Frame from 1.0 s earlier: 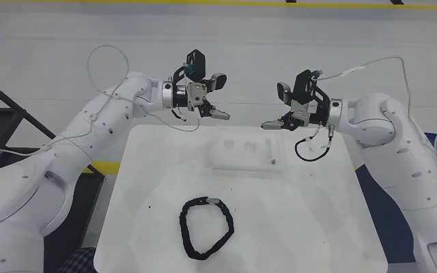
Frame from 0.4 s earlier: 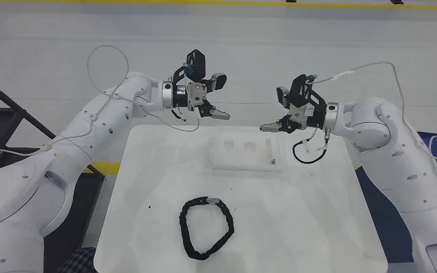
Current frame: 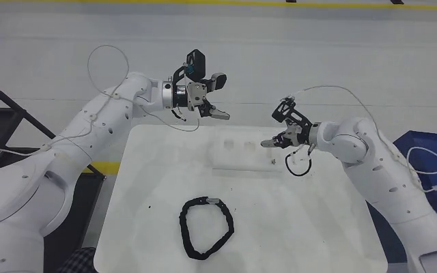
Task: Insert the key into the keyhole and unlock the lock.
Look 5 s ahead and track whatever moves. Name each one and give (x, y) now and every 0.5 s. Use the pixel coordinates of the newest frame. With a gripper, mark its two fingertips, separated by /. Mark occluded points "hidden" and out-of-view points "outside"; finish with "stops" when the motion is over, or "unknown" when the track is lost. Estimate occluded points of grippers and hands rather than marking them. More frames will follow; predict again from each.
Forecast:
small metal key: (273, 162) (273, 162) (273, 162) (273, 162) (273, 162) (273, 162) (272, 161) (271, 161) (270, 160) (270, 155) (274, 146)
robot's right gripper: (261, 146)/(282, 120) (256, 163)/(283, 154) (253, 161)/(281, 161) (252, 163)/(280, 162) (250, 165)/(280, 162) (263, 163)/(278, 162) (269, 162)/(276, 162) (271, 163)/(272, 163) (271, 160)/(272, 160) (271, 154)/(271, 154) (275, 147)/(276, 148)

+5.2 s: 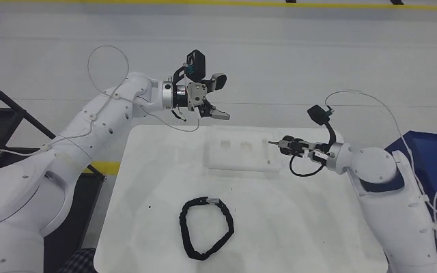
small metal key: (275, 143) (275, 142) (274, 141) (274, 141) (274, 141) (274, 141) (274, 141) (274, 141) (274, 141) (273, 143) (264, 154)
black chain lock: (206, 228) (206, 228) (206, 228) (206, 228) (206, 228) (206, 228) (206, 228) (206, 228) (206, 228) (209, 222) (216, 203)
robot's left gripper: (226, 79)/(229, 121) (226, 79)/(229, 120) (221, 109)/(220, 151) (218, 162)/(211, 201) (217, 167)/(209, 205) (213, 170)/(209, 208) (207, 182)/(202, 221) (210, 185)/(205, 222) (214, 197)/(212, 212) (217, 196)/(217, 197) (225, 182)/(225, 184)

